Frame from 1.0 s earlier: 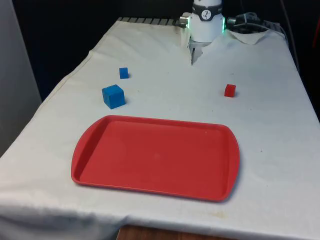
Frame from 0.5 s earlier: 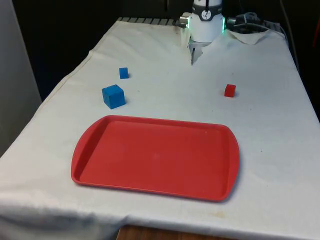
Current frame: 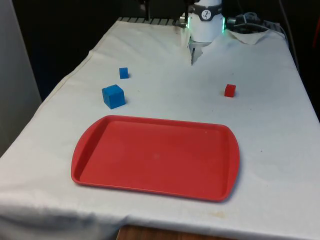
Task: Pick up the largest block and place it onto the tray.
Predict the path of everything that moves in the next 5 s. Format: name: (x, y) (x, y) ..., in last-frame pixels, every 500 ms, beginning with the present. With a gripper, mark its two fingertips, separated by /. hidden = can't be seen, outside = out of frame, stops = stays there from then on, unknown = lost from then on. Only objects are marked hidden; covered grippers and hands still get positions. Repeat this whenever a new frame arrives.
large blue cube: (114, 97) (114, 97) (114, 97) (114, 97) (114, 97) (114, 97) (114, 97) (114, 97) (114, 95) (113, 92) (113, 84)
black two-finger gripper: (147, 20)/(186, 22) (136, 29)/(172, 30) (126, 36)/(161, 38) (116, 46)/(150, 48) (110, 60)/(144, 62) (105, 74)/(138, 76) (102, 87)/(134, 88) (101, 94)/(129, 94) (104, 97)/(124, 97) (103, 93)/(123, 93) (102, 84)/(123, 85)

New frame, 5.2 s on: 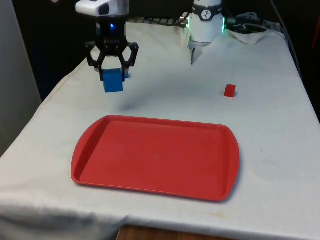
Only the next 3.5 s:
large blue cube: (113, 80) (122, 84) (132, 90) (143, 99) (152, 117) (156, 133) (157, 140) (157, 140)
black two-finger gripper: (102, 81)/(123, 82) (110, 84)/(133, 85) (120, 90)/(144, 91) (131, 101)/(156, 101) (141, 119)/(165, 118) (140, 129)/(173, 127) (138, 132)/(176, 130) (138, 125)/(176, 123)

